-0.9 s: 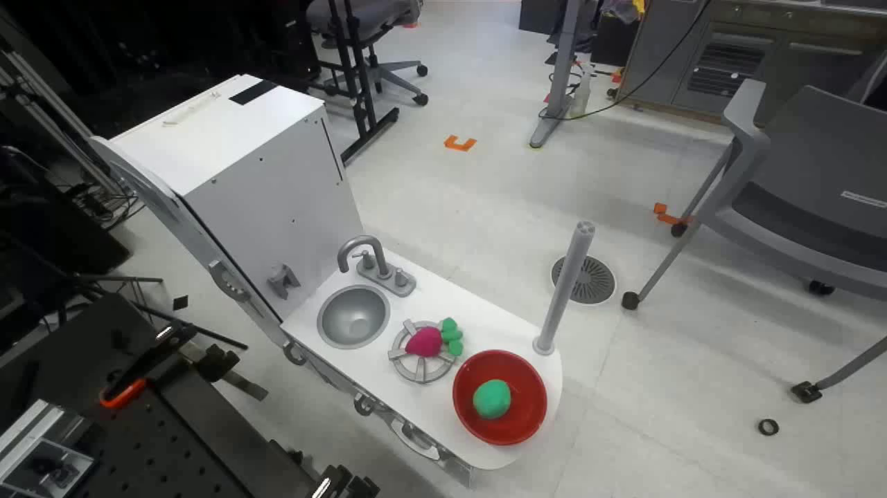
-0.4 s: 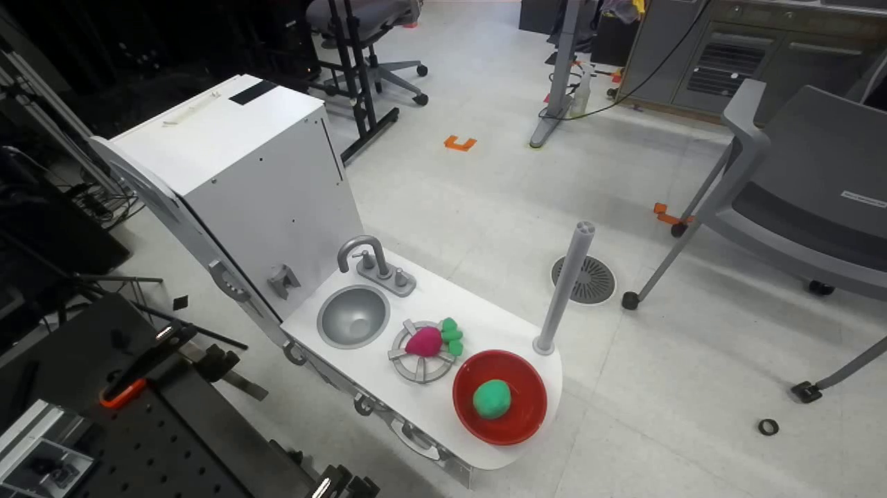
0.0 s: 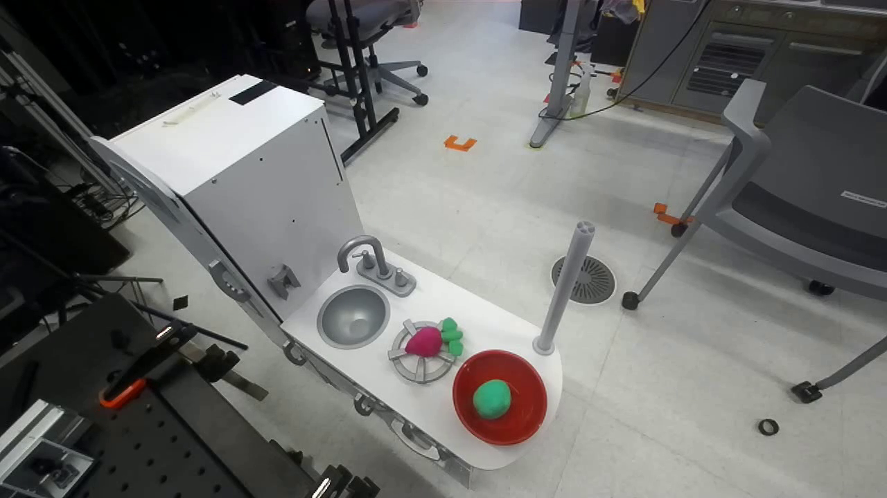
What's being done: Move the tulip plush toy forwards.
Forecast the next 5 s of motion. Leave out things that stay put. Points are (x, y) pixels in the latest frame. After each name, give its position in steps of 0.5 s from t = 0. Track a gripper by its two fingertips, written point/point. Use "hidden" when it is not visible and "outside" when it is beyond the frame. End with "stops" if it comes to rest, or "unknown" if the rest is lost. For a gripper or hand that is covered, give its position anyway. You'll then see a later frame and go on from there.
pink tulip plush toy with green leaves: (435, 339) (435, 339) (435, 339) (435, 339) (435, 339) (435, 339) (424, 337) (398, 331) (366, 333) (368, 339) (369, 371)
gripper: outside (259, 308)/(226, 264) (368, 318)/(344, 275) (408, 326)/(394, 289) (423, 348)/(412, 314) (427, 351)/(419, 324) (416, 342)/(414, 334) (386, 331)/(385, 327) (357, 336)/(356, 333) (357, 343)/(356, 340) (358, 378)/(357, 375)

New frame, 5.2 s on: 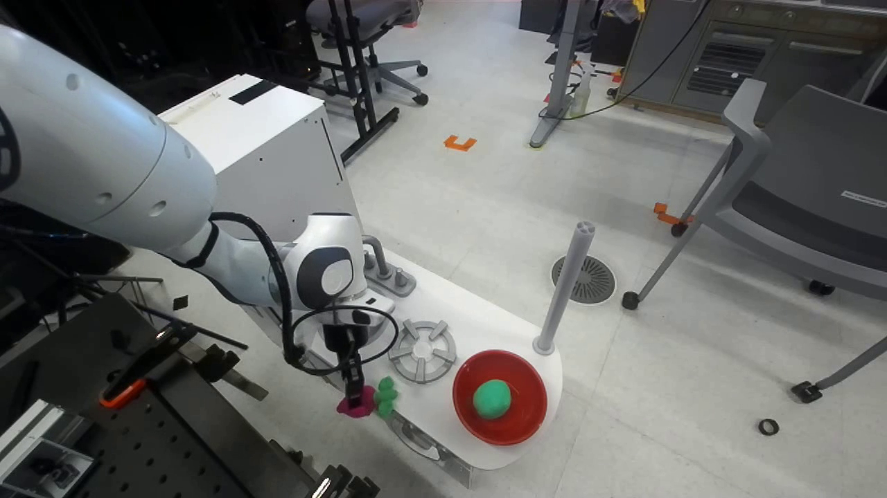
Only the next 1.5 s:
pink tulip plush toy with green leaves: (369, 400) (373, 381) (378, 367) (383, 376)
gripper: (355, 404)/(355, 401) (362, 387)/(361, 384) (369, 370)/(367, 365) (373, 365)/(365, 345)

